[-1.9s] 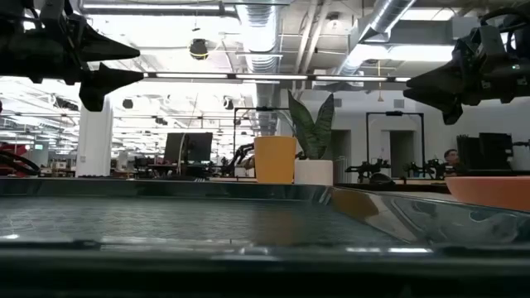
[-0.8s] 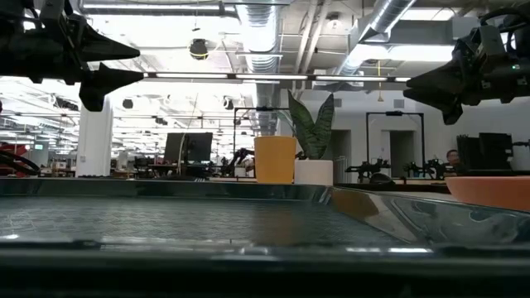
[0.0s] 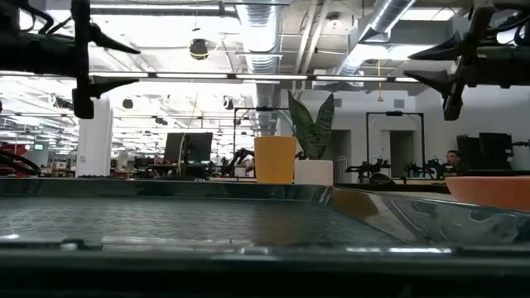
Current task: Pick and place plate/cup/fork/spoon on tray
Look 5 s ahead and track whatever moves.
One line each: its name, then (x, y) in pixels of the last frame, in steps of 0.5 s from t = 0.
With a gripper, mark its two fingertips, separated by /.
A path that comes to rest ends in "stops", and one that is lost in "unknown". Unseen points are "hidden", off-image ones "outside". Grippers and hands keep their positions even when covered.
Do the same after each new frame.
spoon with yellow handle: hidden hidden hidden hidden hidden hidden (136, 163) (167, 105) (190, 72) (327, 121) (306, 135)
robot's left gripper: (138, 79)/(140, 55) (162, 32)/(172, 13) (135, 105)/(156, 104) (133, 166)/(158, 166) (88, 185)/(116, 185) (94, 191)/(98, 191) (129, 172)/(132, 172) (172, 104)/(175, 102) (200, 91)/(206, 87) (329, 130)/(337, 126) (308, 148)/(318, 144)
robot's right gripper: (406, 58)/(403, 75) (406, 14)/(405, 29) (354, 52)/(363, 64) (341, 65)/(353, 79) (340, 65)/(352, 79) (340, 65)/(352, 79) (341, 65)/(353, 79) (341, 65)/(353, 79) (336, 79)/(349, 91) (338, 88)/(352, 99) (338, 90)/(352, 100)

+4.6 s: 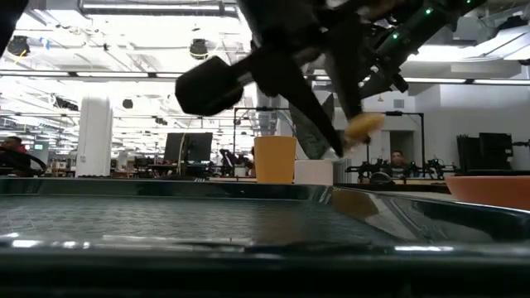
spoon with yellow handle: (356, 134) (293, 136) (286, 185) (303, 207) (303, 214) stops
robot's left gripper: (348, 148)/(357, 144) (285, 157)/(295, 154) (282, 192)/(292, 189) (292, 215)/(309, 211) (291, 213)/(331, 202) (213, 59)/(236, 54) outside (138, 1)/outside (126, 89)/(140, 86) (169, 154)/(180, 151) (171, 197)/(182, 197)
robot's right gripper: (339, 89)/(352, 100) (338, 90)/(352, 100) (338, 90)/(352, 100) (338, 90)/(352, 100) (338, 90)/(352, 100) (332, 78)/(344, 93) (264, 34)/(274, 54) (176, 77)/(196, 96) (262, 76)/(275, 83) (307, 29)/(325, 38) (315, 32)/(333, 40)

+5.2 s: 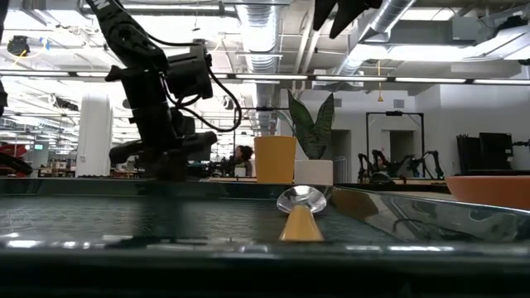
fork with pink handle: hidden (182, 140) (204, 59) (209, 55) (210, 52) (210, 54) (212, 55) (231, 62) (240, 8) (168, 48) (104, 187)
robot's left gripper: (173, 200)/(177, 200) (198, 144)/(200, 142) (209, 59)/(210, 57) (214, 57)/(216, 55) (216, 54)/(217, 52) (215, 55)/(217, 53) (215, 56)/(217, 53) (207, 53)/(217, 32) (163, 15)/outside (159, 31)/(168, 10) (157, 38)/(166, 18)
robot's right gripper: (315, 32)/(333, 40) (301, 24)/(317, 34) outside/(253, 9) (220, 31)/(232, 45) (216, 34)/(228, 50) (222, 41)/(226, 46) (224, 44)/(224, 44) (235, 53)/(235, 53) (251, 8)/(251, 8) (216, 62)/(216, 62) (211, 125)/(211, 125)

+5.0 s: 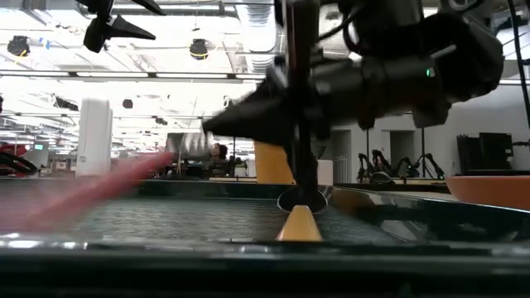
spoon with yellow handle: (301, 214) (305, 217) (314, 218) (321, 219) (333, 219) (344, 219) stops
fork with pink handle: (104, 187) (209, 205) (232, 204) (235, 209) (244, 213) (253, 217) stops
yellow cup: (275, 160) (275, 160) (275, 160) (275, 160) (275, 160) (275, 160) (275, 160) (275, 160) (275, 161) (250, 122) (213, 109)
robot's left gripper: (157, 38)/(166, 18) (157, 38)/(166, 18) (155, 40)/(165, 21) (157, 43)/(168, 25) (157, 43)/(168, 25) (151, 74)/(163, 56) (156, 69)/(168, 50) (147, 51)/(156, 30) (142, 54)/(151, 34) (141, 56)/(150, 36) (139, 58)/(148, 39)
robot's right gripper: (211, 125)/(211, 125) (252, 143)/(252, 143) (255, 146)/(255, 147) (253, 145)/(256, 161) (273, 149)/(280, 176) (305, 110)/(312, 125) (278, 86)/(281, 91) (264, 136)/(266, 138) (271, 148)/(271, 148) (257, 110)/(257, 110) (190, 70)/(190, 70)

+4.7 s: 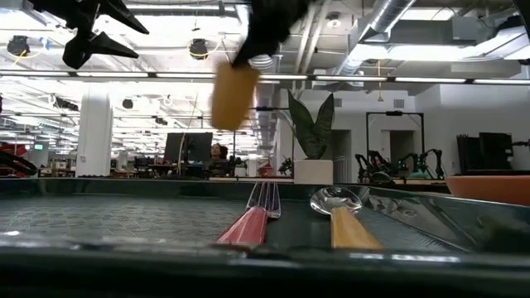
yellow cup: (233, 96) (199, 117) (166, 138) (144, 151) (141, 152) stops
robot's left gripper: (140, 57)/(149, 37) (137, 61)/(147, 42) (132, 68)/(142, 50) (131, 69)/(142, 51) (127, 73)/(139, 56) (116, 85)/(127, 69) (111, 102)/(122, 88) (135, 77)/(142, 57) (145, 58)/(149, 32) (157, 21)/outside (161, 17)/outside
robot's right gripper: (231, 66)/(231, 66) (163, 80)/(163, 80) (146, 114)/(146, 114) (144, 112)/(146, 114) (144, 77)/(149, 87) (301, 50)/(297, 67) (438, 154)/(431, 162) (445, 140)/(447, 152) (456, 142)/(469, 149) (512, 151)/(518, 158) (524, 140)/(522, 148)

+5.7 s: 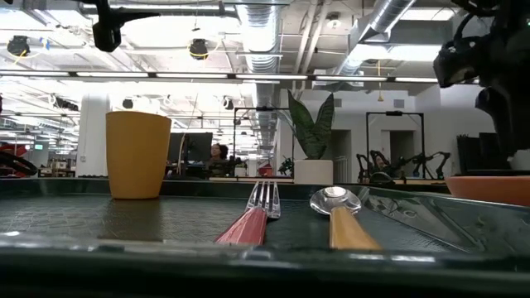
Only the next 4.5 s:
salmon orange plate: (492, 191) (492, 191) (494, 190) (494, 190) (494, 185) (488, 188) (479, 155) (452, 68) (389, 16) (333, 17)
robot's left gripper: (162, 14)/outside (162, 13)/outside (162, 16)/outside (162, 16)/outside (161, 20)/outside (161, 21)/outside (161, 21)/outside (161, 21)/outside (157, 16)/outside outside
robot's right gripper: (518, 150)/(509, 156) outside/(523, 189) outside/(523, 198) (522, 159)/(508, 173) outside outside outside (498, 91)/(498, 91) (390, 46)/(390, 47) (319, 59)/(320, 59)

